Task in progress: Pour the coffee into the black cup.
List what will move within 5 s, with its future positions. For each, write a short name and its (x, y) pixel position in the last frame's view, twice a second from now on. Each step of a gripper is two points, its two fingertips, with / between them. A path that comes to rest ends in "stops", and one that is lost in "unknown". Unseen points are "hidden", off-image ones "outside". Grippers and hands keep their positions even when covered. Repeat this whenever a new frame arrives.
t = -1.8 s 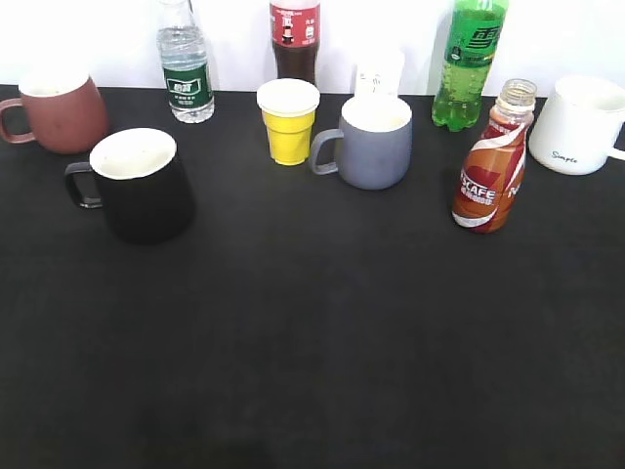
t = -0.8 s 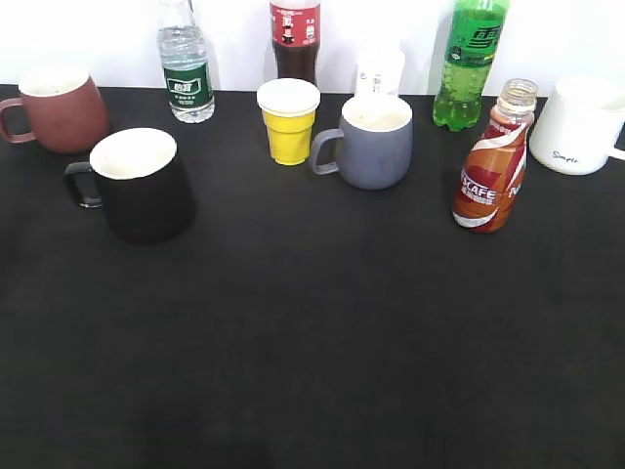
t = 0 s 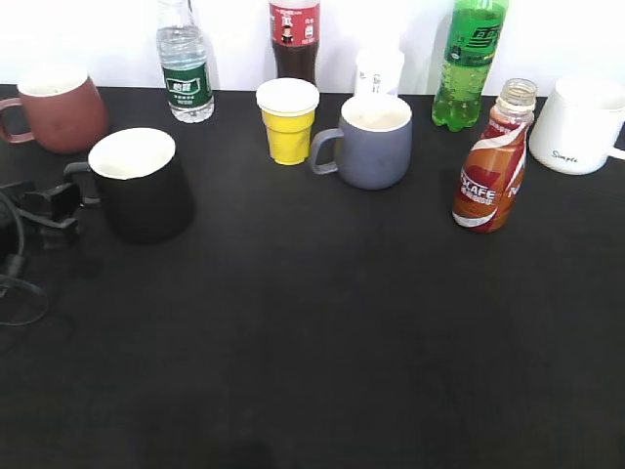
black mug with white interior: (138, 185) (150, 175) (185, 158) (226, 179) (235, 185) (235, 183) (235, 183) (272, 202) (413, 179) (454, 180) (465, 186)
Nescafe coffee bottle: (493, 161) (493, 161) (493, 161) (493, 161) (493, 161) (494, 159) (495, 154) (515, 96) (565, 18) (576, 17) (578, 34)
robot's left gripper: (35, 190)/(73, 192) (96, 161)/(118, 163) (123, 89)/(128, 91) (201, 140)/(205, 142) (205, 140)/(209, 142) (205, 139)/(209, 141) (205, 138)/(209, 140) (226, 145)/(230, 147) (398, 111)/(402, 114) (421, 132)/(425, 135) (419, 123)/(424, 125)
robot's right gripper: outside outside outside outside outside (495, 205)/(548, 191) (447, 182)/(483, 165) (453, 138)/(486, 120) (512, 31)/outside (519, 48)/outside (531, 58)/outside

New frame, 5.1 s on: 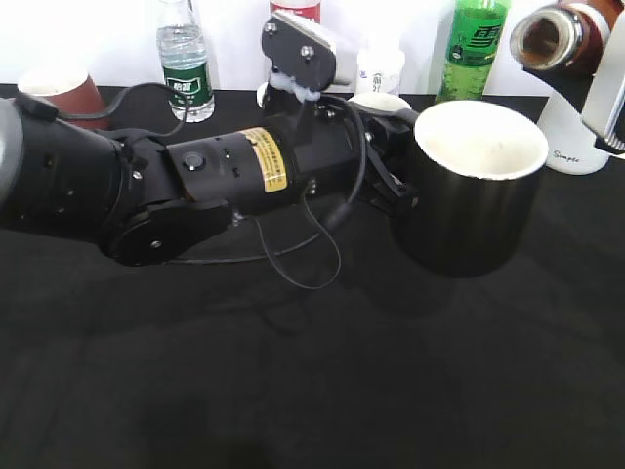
black mug with white interior: (467, 187) (467, 188) (467, 189) (468, 190) (468, 190) (468, 190) (468, 191) (468, 191) (453, 178) (306, 130) (186, 113)
Nescafe coffee bottle: (578, 37) (577, 39) (577, 40) (576, 42) (575, 43) (575, 44) (573, 45) (570, 49) (575, 30) (576, 12) (572, 12)
robot's left gripper: (422, 125)/(427, 128) (424, 125)/(429, 128) (425, 126)/(429, 129) (425, 126)/(430, 129) (425, 126)/(430, 129) (425, 126)/(430, 129) (425, 127)/(430, 130) (425, 127)/(430, 130) (422, 126)/(427, 129) (248, 56)/(253, 58) (127, 95)/(131, 95)
robot's right gripper: (535, 61)/outside (540, 57)/outside (541, 56)/outside (541, 55)/outside (542, 55)/outside (543, 55)/outside (543, 55)/outside (545, 53)/outside (539, 53)/outside (521, 24)/outside (521, 22)/outside

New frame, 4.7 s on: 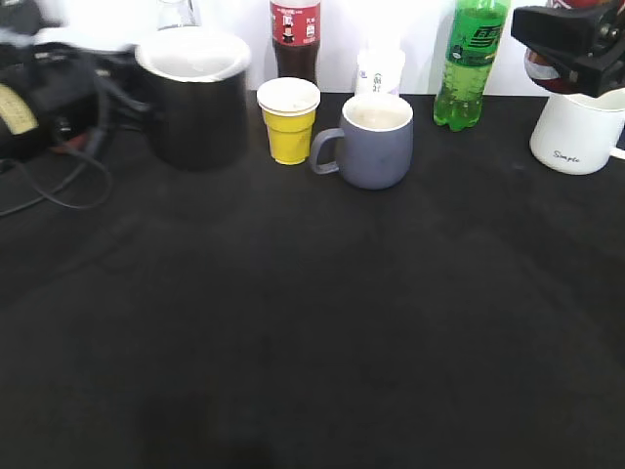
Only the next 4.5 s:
black mug with white interior: (191, 98) (182, 125) (175, 146) stops
Nescafe coffee bottle: (572, 12) (572, 12) (565, 28) (535, 92) (510, 136) (515, 140) (519, 143) stops
robot's left gripper: (153, 59)/(157, 60) (126, 130)/(130, 130) (117, 144)/(135, 145) (53, 68)/(76, 74) (60, 70)/(83, 76) (82, 94)/(104, 102) (67, 170)/(95, 176) outside outside outside
robot's right gripper: (521, 22)/outside (521, 22)/outside (521, 22)/outside (476, 138)/(514, 124) (465, 160)/(500, 146) (479, 184)/(525, 171) (512, 183)/(560, 170) outside outside outside

